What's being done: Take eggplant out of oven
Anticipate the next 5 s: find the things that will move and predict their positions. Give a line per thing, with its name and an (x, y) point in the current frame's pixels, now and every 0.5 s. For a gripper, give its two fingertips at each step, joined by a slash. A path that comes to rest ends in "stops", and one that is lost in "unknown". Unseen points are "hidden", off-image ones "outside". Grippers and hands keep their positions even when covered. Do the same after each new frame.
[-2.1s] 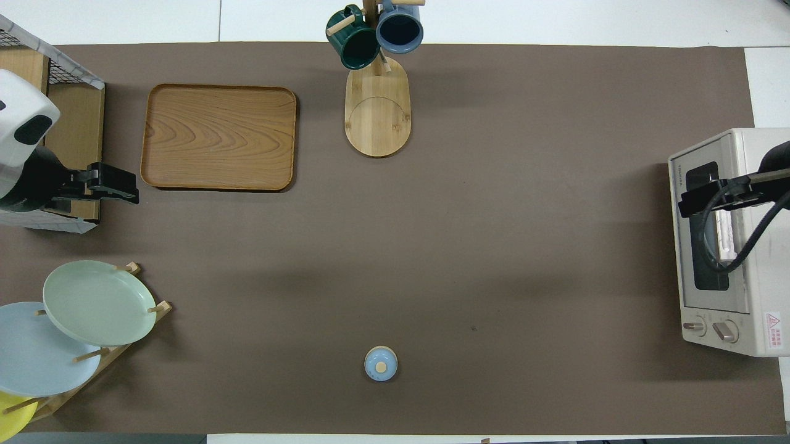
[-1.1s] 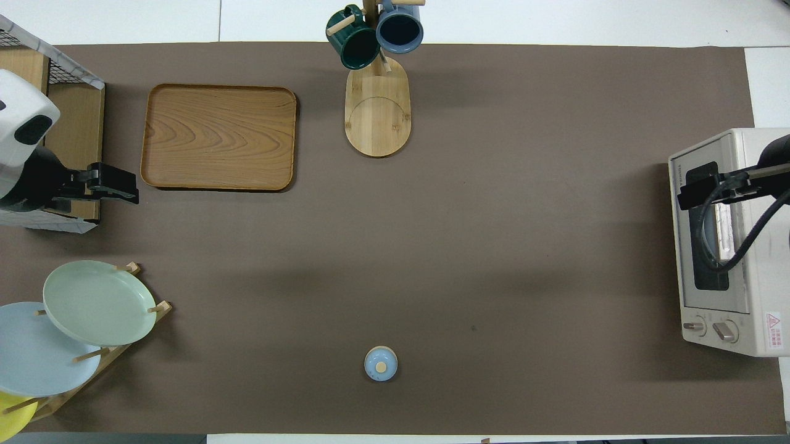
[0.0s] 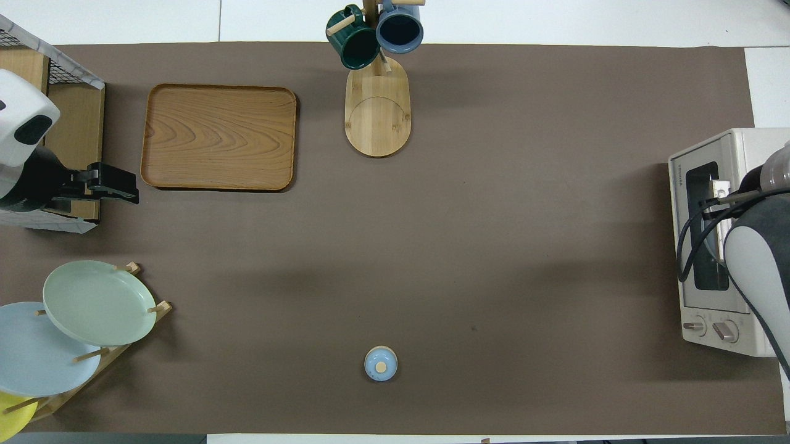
toaster oven door: (709, 226) (709, 226) (709, 226) (688, 227) (662, 229) (645, 231) stops
robot's right gripper: (726, 214)/(725, 214) (725, 220)/(724, 220) (725, 222)/(724, 222) (690, 222)/(690, 222) (619, 219)/(618, 219) (599, 221)/(599, 221) (591, 223)/(590, 223) (570, 224)/(569, 225) (592, 211)/(570, 216) (655, 211)/(628, 217) (661, 223)/(636, 229)

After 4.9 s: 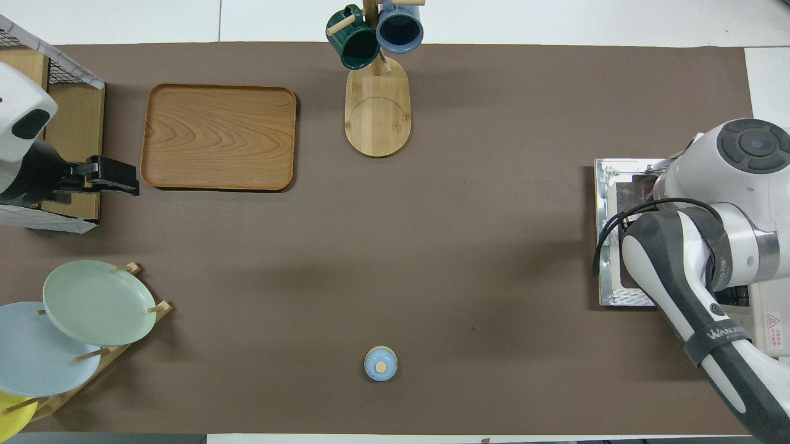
dark purple eggplant: hidden hidden hidden hidden (503, 220) (443, 231) (417, 238) (399, 243) stops
light blue plate: hidden hidden (683, 214) (607, 222) (499, 226) (434, 234) (407, 237) (386, 239) stops
robot's left gripper: (132, 189)/(67, 198) (131, 189)/(67, 198) (132, 189)/(67, 198) (130, 184)/(66, 193) (129, 178)/(65, 188) (122, 169)/(59, 179) (121, 166)/(58, 177) (133, 162)/(71, 172) (259, 169)/(207, 168) (372, 203)/(325, 193) (403, 219)/(359, 208)
robot's right gripper: (660, 221)/(634, 227) (653, 229)/(652, 229) (626, 225)/(625, 226) (539, 237)/(538, 237) (436, 243)/(435, 243) (363, 237)/(362, 237) (356, 235)/(341, 238) (496, 180)/(484, 184) (564, 202)/(564, 202) (568, 215)/(567, 215) (592, 217)/(591, 217)

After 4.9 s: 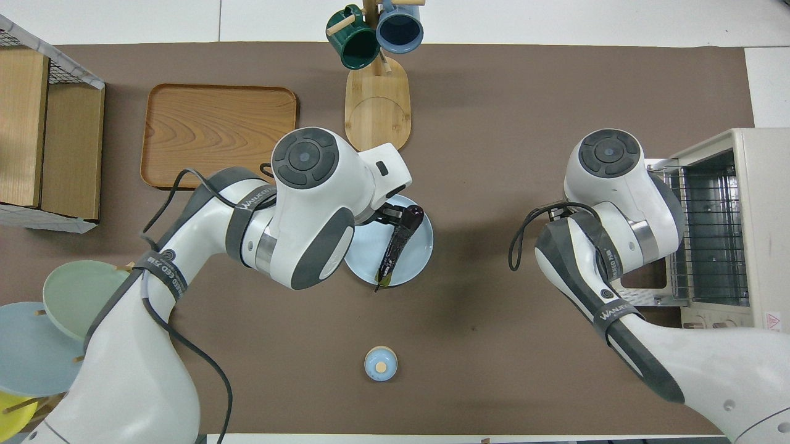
dark purple eggplant: (399, 243) (399, 243) (399, 243) (395, 243) (392, 243) (355, 215) (299, 176) (246, 149) (221, 137) stops
toaster oven door: (639, 232) (639, 232) (644, 231) (670, 229) (697, 227) (709, 226) stops
robot's left gripper: (402, 219)/(358, 207) (411, 227)/(369, 215) (418, 234)/(377, 221) (413, 232)/(381, 223) (401, 225)/(383, 220) (369, 203)/(350, 200) (290, 149)/(270, 150) (232, 133)/(213, 135) (225, 123)/(207, 124) (228, 123)/(200, 123) (209, 117)/(161, 119)
robot's right gripper: (588, 216)/(587, 217) (593, 217)/(592, 217) (607, 210)/(606, 210) (674, 200)/(674, 200) (723, 199)/(723, 200) (719, 184)/(716, 185) (736, 181)/(687, 193) (755, 187)/(690, 199) (776, 206)/(706, 215) stops

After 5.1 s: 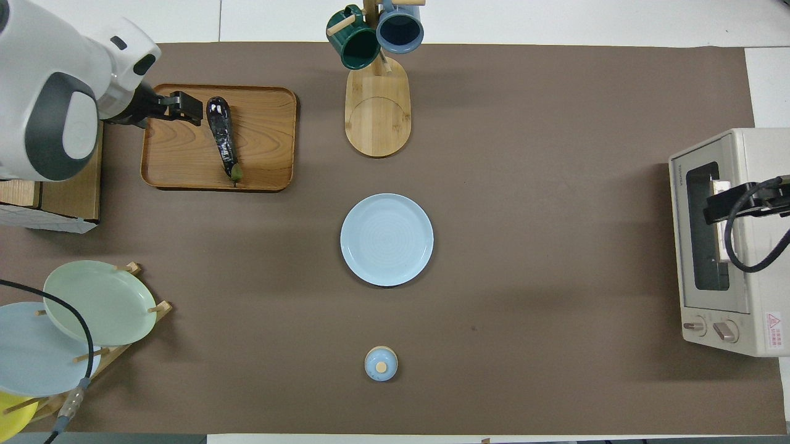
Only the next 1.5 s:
robot's left gripper: (193, 118)/(143, 121) (140, 157)/(75, 165) (132, 213)/(63, 221) (143, 212)/(77, 222)

